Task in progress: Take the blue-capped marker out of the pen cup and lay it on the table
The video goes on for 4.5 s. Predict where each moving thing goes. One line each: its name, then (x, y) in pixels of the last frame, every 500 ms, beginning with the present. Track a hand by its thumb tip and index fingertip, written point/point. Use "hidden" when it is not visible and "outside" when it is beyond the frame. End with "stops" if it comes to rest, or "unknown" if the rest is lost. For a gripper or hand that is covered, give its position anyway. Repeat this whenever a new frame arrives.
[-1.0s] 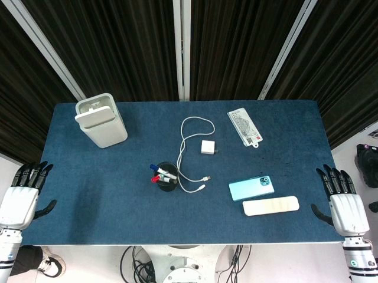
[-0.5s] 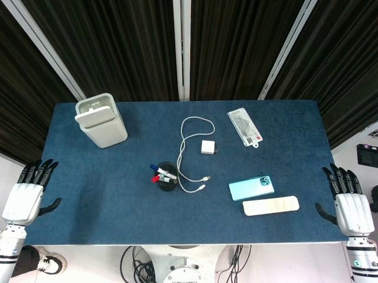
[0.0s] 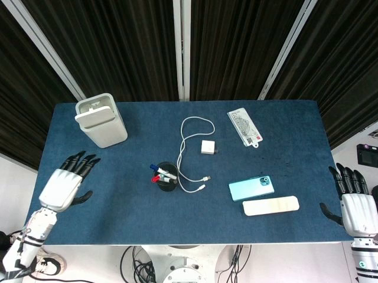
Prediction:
blue-capped white marker: (164, 172) (164, 172) (164, 172) (164, 172) (164, 172) (163, 172) (161, 169) (157, 164) (135, 157) (123, 168)
left robot hand: (92, 192)/(100, 159) (126, 182)/(137, 156) (139, 175)/(148, 154) (150, 175)/(157, 160) (154, 173)/(156, 164) (156, 172)/(156, 166) (158, 172)/(155, 166) (154, 169)/(151, 163) (129, 164)/(127, 155) (108, 167)/(110, 139)

